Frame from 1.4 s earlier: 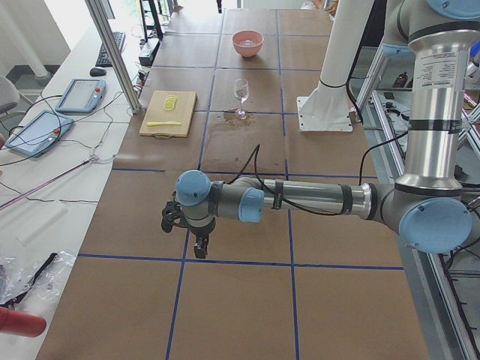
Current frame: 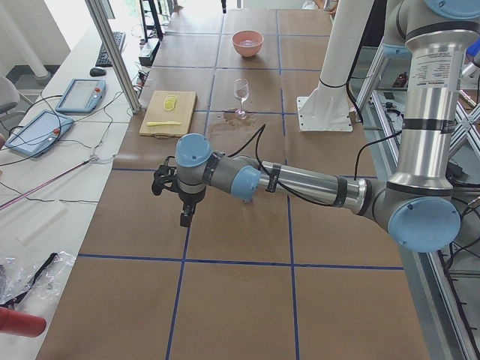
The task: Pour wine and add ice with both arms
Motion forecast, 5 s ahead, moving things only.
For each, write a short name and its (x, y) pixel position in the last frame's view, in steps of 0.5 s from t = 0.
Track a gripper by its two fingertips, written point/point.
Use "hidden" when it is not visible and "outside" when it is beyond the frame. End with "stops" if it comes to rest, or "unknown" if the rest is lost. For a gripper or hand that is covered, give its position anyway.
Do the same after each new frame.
robot's left gripper: (188, 225)/(195, 201) (183, 210)/(194, 188) (195, 195)/(205, 174) (212, 187)/(221, 167) (231, 189)/(238, 169) (253, 193)/(258, 174) (260, 196)/(263, 177) (262, 198)/(262, 179) (256, 196)/(256, 177) (255, 200)/(254, 182) (250, 202)/(249, 184)

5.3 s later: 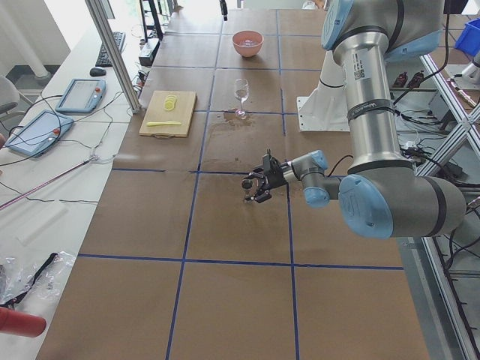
steel jigger: (247, 191) (247, 191) (247, 191) (247, 191) (247, 191) (247, 192) (247, 192) (246, 188) (245, 180) (243, 172) (241, 145)
robot's left gripper: (245, 199)/(245, 181) (243, 200)/(243, 182) (243, 201)/(243, 184) (246, 203)/(246, 188) (246, 201)/(246, 190) (246, 200)/(246, 190) (246, 200)/(246, 191) (244, 196)/(244, 192) (242, 193)/(243, 189) (241, 178)/(241, 174) (239, 150)/(240, 147)

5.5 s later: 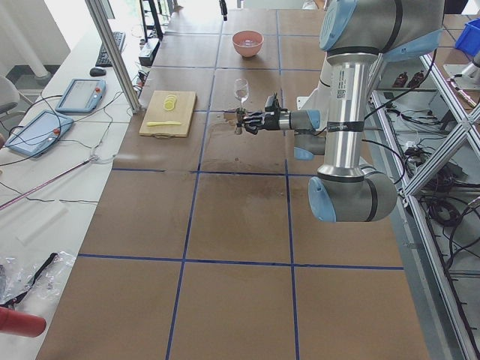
steel jigger: (240, 121) (239, 108) (237, 102) (234, 98) (231, 95) (234, 92) (237, 90) (239, 88) stops
robot's left gripper: (237, 125)/(238, 122) (237, 112)/(238, 109) (235, 105)/(237, 103) (232, 101)/(234, 100) (229, 98)/(231, 98) (233, 96)/(236, 96) (236, 93)/(239, 93) (237, 91)/(240, 91) stops

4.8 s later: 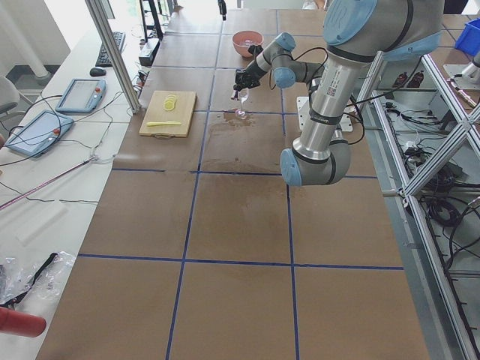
steel jigger: (238, 85) (238, 85) (237, 85) (237, 84) (235, 83) (234, 81) (233, 79) (233, 88) (233, 97) (232, 112) (231, 143)
robot's left gripper: (235, 90)/(238, 91) (234, 90)/(238, 92) (234, 89)/(237, 91) (233, 88)/(236, 91) (233, 87)/(236, 90) (232, 86)/(235, 89) (229, 81)/(232, 84) (228, 85)/(232, 86) (229, 94)/(232, 94) (231, 114)/(234, 113) (234, 147)/(236, 145)

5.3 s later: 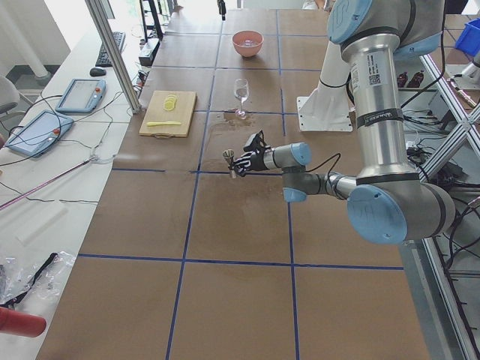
steel jigger: (230, 163) (230, 171) (230, 179) (230, 185) (233, 186) (236, 187) (237, 187) (238, 188) stops
robot's left gripper: (229, 168)/(231, 164) (227, 179)/(229, 175) (226, 186)/(227, 182) (229, 191)/(230, 187) (233, 191)/(234, 187) (234, 192)/(235, 188) (235, 193)/(236, 189) (236, 193)/(237, 189) (237, 193)/(238, 189) (237, 194)/(238, 188) (237, 197)/(240, 186)

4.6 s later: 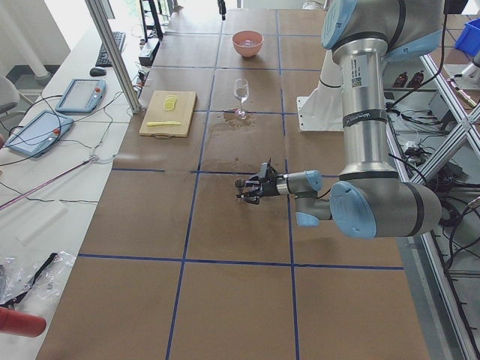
robot's left gripper: (237, 195)/(239, 187) (237, 198)/(241, 185) (243, 202)/(249, 186) (254, 209)/(262, 193) (257, 229)/(268, 214) (251, 239)/(263, 222) (217, 230)/(228, 210) (193, 216)/(201, 194) (191, 208)/(199, 186) (191, 203)/(199, 181) (191, 202)/(199, 180)
robot's right gripper: (224, 23)/(221, 18) (224, 23)/(221, 18) (223, 23)/(221, 18) (223, 24)/(221, 18) (224, 25)/(221, 19) (226, 29)/(225, 22) (236, 34)/(235, 27) (245, 42)/(244, 36) (248, 45)/(248, 39) stops

